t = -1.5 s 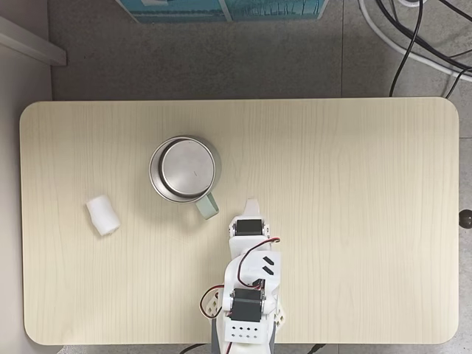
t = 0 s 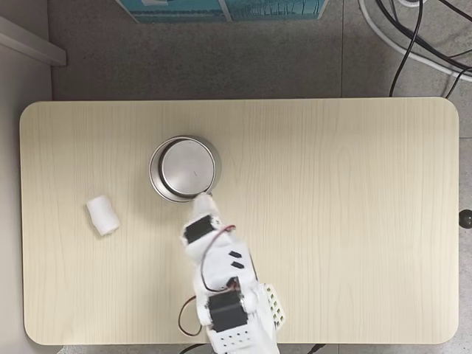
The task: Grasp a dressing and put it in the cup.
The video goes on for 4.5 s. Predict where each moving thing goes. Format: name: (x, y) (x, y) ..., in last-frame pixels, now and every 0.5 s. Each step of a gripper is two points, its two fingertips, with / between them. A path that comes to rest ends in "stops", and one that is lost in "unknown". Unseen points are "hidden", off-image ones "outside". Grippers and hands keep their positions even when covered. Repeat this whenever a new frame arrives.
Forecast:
white rolled gauze dressing: (103, 215) (103, 215) (103, 215) (103, 215) (100, 218) (96, 218) (184, 168) (196, 173) (180, 168) (184, 164)
white robot gripper: (203, 193)/(206, 195) (128, 230)/(143, 225) (98, 230)/(121, 220) (93, 223)/(117, 221) (90, 223)/(111, 220) (86, 221)/(106, 218) (191, 177)/(173, 163) (202, 181)/(186, 166) (189, 176)/(166, 160) (190, 176)/(163, 156)

